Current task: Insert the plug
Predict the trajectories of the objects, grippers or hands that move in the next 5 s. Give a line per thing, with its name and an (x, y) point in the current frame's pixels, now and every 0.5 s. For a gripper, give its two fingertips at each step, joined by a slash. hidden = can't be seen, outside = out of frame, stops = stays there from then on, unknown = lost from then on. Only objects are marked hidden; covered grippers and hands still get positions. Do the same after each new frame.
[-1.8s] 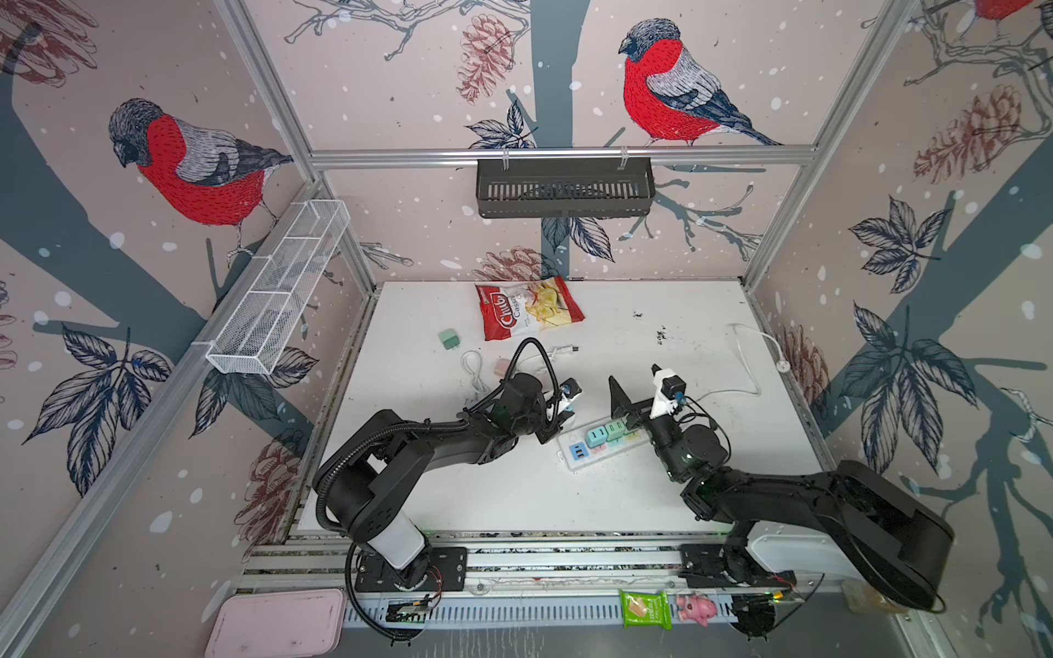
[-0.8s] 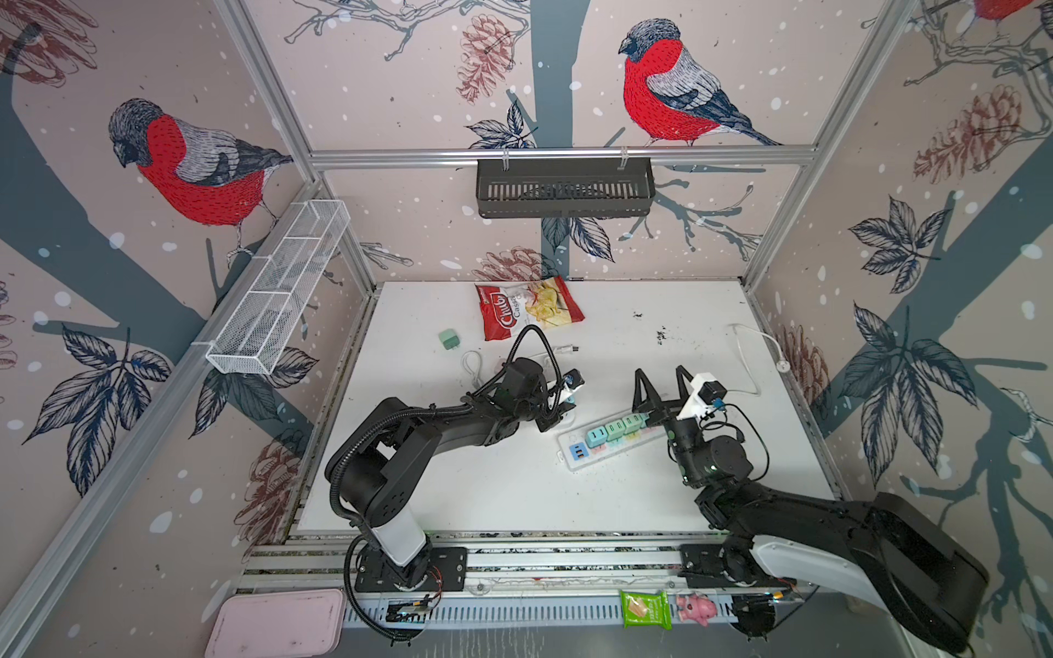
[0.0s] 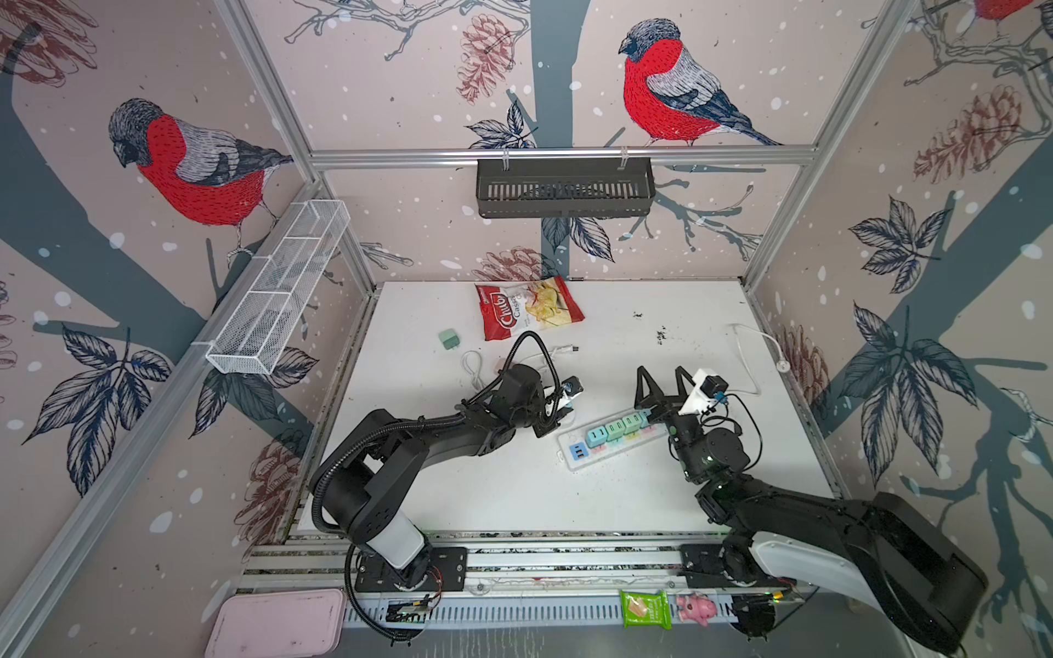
robot's left gripper: (567, 399)/(572, 410) (569, 396)/(574, 407) (568, 398)/(573, 408) (568, 398)/(573, 409) (576, 405)/(580, 416) (580, 405)/(584, 415) (574, 404)/(584, 425) (557, 382)/(580, 416) (475, 362)/(518, 360) (433, 366)/(473, 349) (403, 383)/(437, 357)
robot's right gripper: (641, 368)/(677, 368) (638, 368)/(674, 367) (639, 368)/(674, 368) (639, 367)/(675, 367) (640, 367)/(675, 367) (634, 366)/(668, 366) (631, 361)/(664, 361) (641, 330)/(670, 346) (626, 327)/(662, 340) (572, 353)/(609, 349) (513, 358)/(549, 347)

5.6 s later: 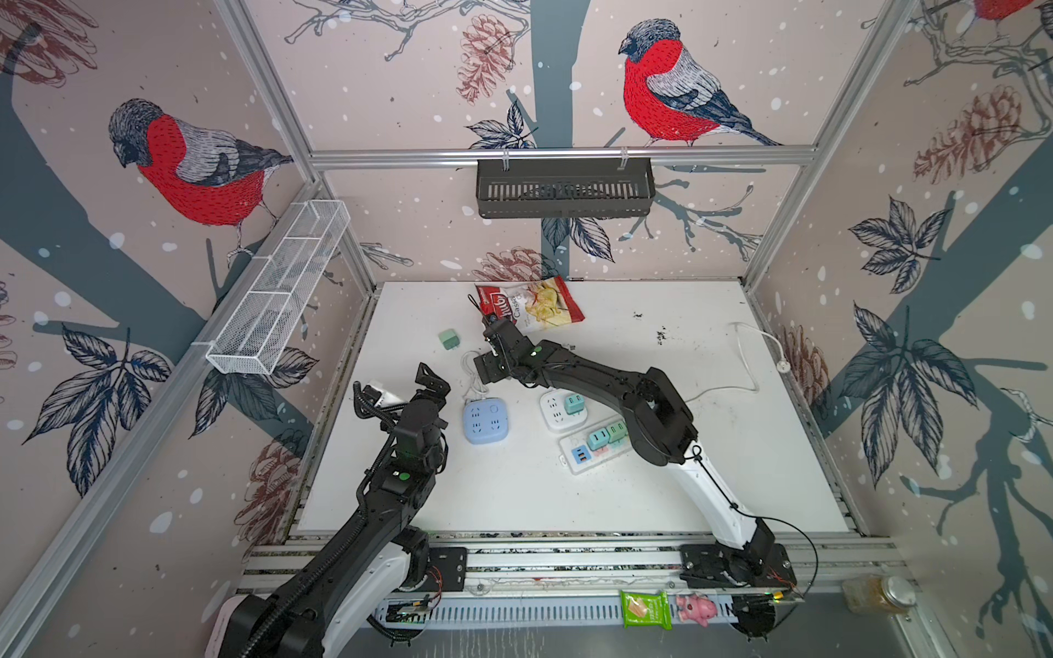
pink plug adapter: hidden hidden hidden hidden (528, 349) (558, 356) (602, 370) (591, 383) (588, 390) stops
robot's left gripper: (397, 396)/(423, 365) (400, 395)/(426, 365) (401, 394)/(426, 364) (401, 393)/(426, 362) (419, 378)/(450, 357) (478, 365)/(509, 366) (512, 364)/(538, 375) (539, 368)/(562, 390) (572, 375)/(592, 401) (591, 384)/(604, 405) (598, 389)/(605, 400)
robot's right gripper: (476, 366)/(506, 353) (481, 376)/(511, 360) (482, 382)/(502, 369) (485, 378)/(498, 370) (501, 360)/(516, 352) (568, 371)/(585, 363) (592, 375)/(609, 366) (578, 398)/(593, 383) (577, 402)/(593, 387) (583, 401)/(600, 386) (585, 402)/(602, 387)

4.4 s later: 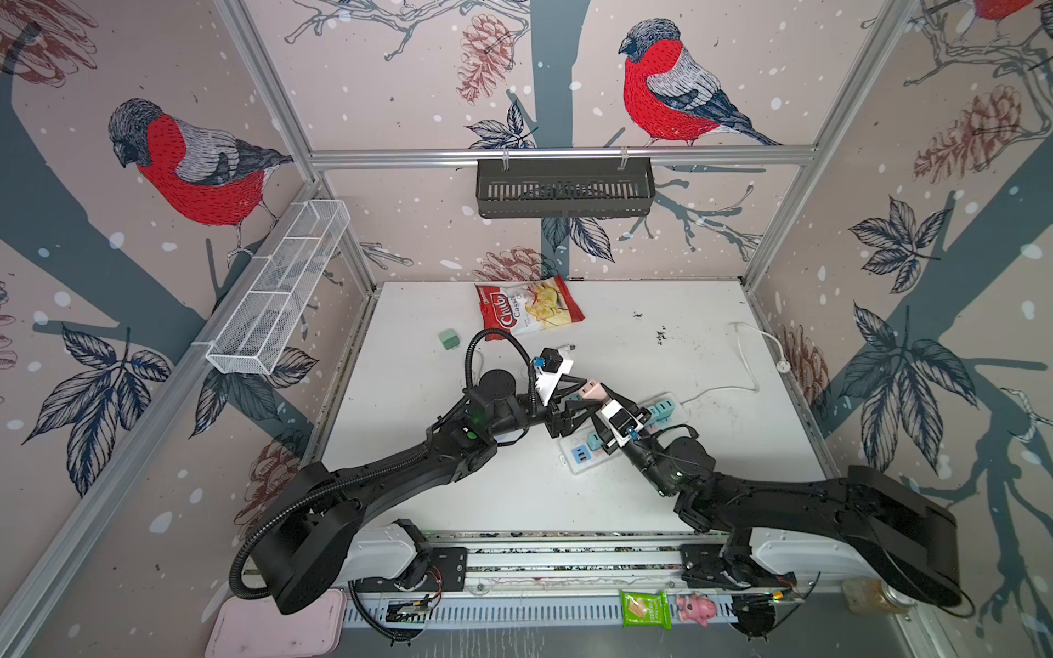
pink plug adapter: (594, 393) (596, 392) (596, 392) (577, 381) (534, 368) (528, 387) hidden (559, 406) stops
robot's left gripper: (588, 383)/(602, 405) (598, 388)/(606, 402) (600, 390)/(606, 399) (574, 375)/(582, 382) (529, 365)/(539, 370) (533, 386)/(542, 394) (557, 396)/(564, 407) (559, 402)/(565, 412) stops
robot's right gripper: (583, 401)/(599, 386) (585, 402)/(602, 387) (587, 401)/(604, 387) (583, 404)/(620, 377) (590, 399)/(633, 372) (593, 394)/(638, 370) (609, 383)/(654, 366) stops

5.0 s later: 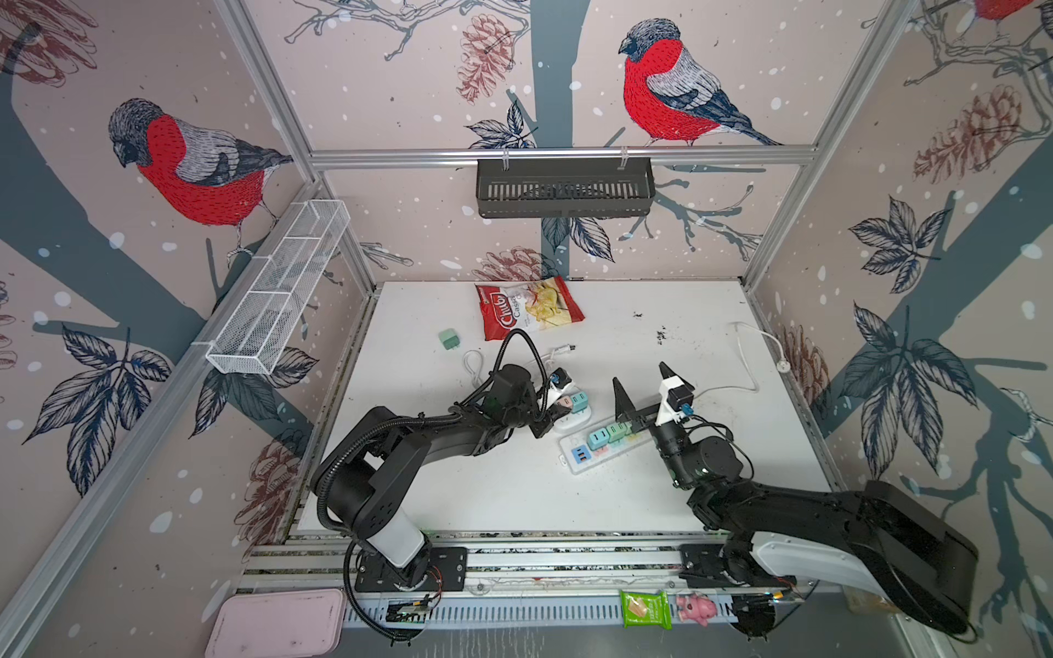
robot's left gripper: (564, 401)/(570, 410) (563, 401)/(569, 411) (562, 402)/(568, 410) (558, 403)/(565, 412) (553, 398)/(566, 416) (521, 377)/(554, 401) (498, 370)/(534, 377) stops
robot's right gripper: (615, 379)/(659, 364) (615, 379)/(659, 364) (616, 378)/(660, 364) (620, 375)/(664, 363) (635, 357)/(676, 355) (635, 348)/(670, 351) (562, 370)/(581, 364) (555, 392)/(572, 387) (557, 394)/(586, 384) stops

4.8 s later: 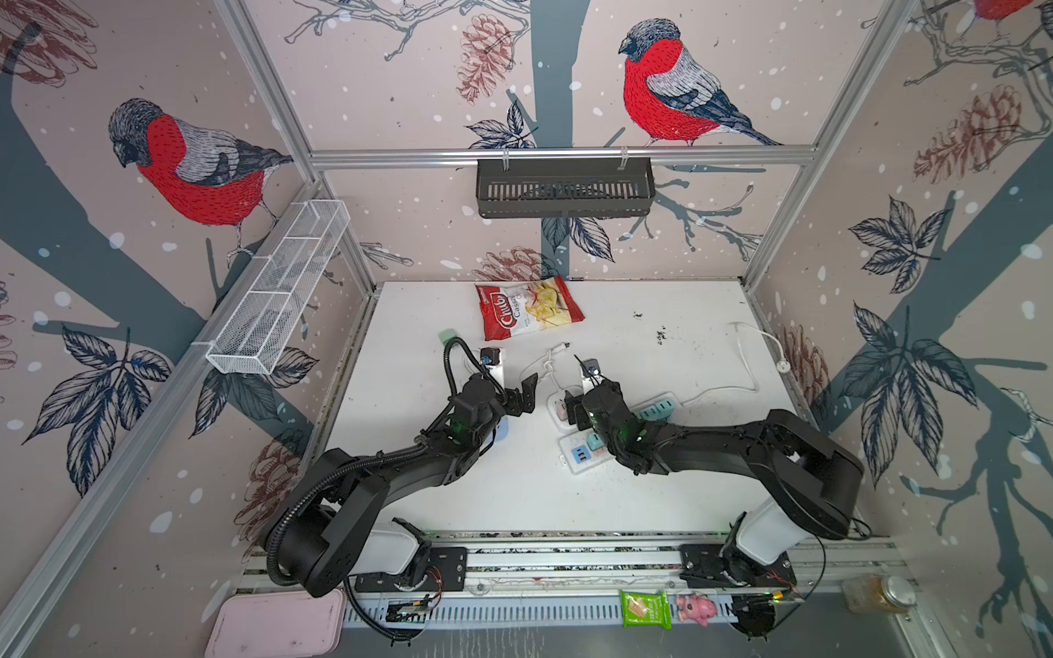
blue square socket block: (485, 421) (485, 421) (485, 421) (485, 421) (491, 427) (498, 433) (504, 440) (511, 447) (517, 453) stops
robot's left gripper: (499, 370)/(535, 375) (499, 369)/(536, 375) (488, 368)/(525, 368) (410, 397)/(440, 367) (394, 432)/(410, 392) (390, 449)/(399, 408) (390, 445)/(400, 404) (396, 420)/(417, 384) (409, 383)/(439, 358) (426, 358)/(456, 338) (430, 347)/(460, 331)
robot's right gripper: (566, 393)/(598, 383) (565, 395)/(599, 389) (565, 391)/(601, 385) (505, 378)/(539, 366) (465, 386)/(495, 373) (473, 397)/(494, 387) (504, 417)/(525, 406) (500, 416)/(528, 398) (558, 384)/(590, 372) (583, 364)/(614, 360) (577, 367)/(607, 363)

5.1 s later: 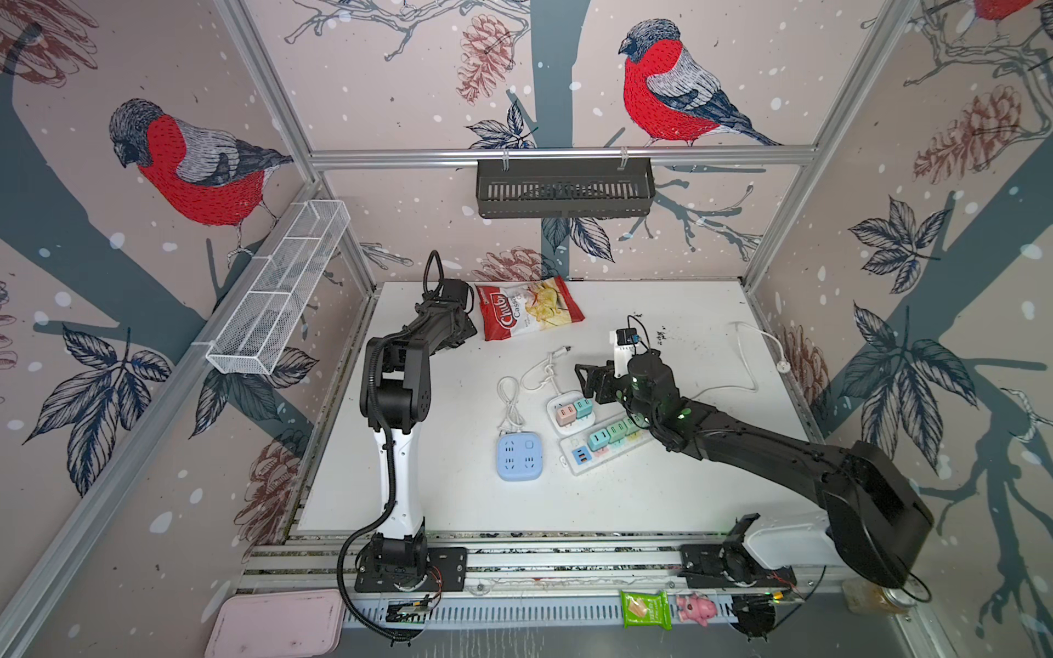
robot's left gripper: (430, 345)/(461, 331) (436, 345)/(459, 335) (438, 353)/(451, 346) (454, 406)/(469, 397) (472, 404)/(487, 395) (479, 412)/(493, 402) (475, 407)/(503, 387) (453, 378)/(490, 360) (412, 385)/(448, 362) (404, 392)/(436, 364) (394, 408)/(419, 376)
robot's right gripper: (577, 367)/(607, 363) (576, 367)/(605, 364) (578, 369)/(606, 366) (577, 369)/(604, 367) (579, 369)/(606, 366) (569, 373)/(597, 369) (567, 374)/(595, 369) (544, 377)/(580, 366) (552, 373)/(591, 364) (517, 354)/(553, 344) (465, 384)/(494, 367)

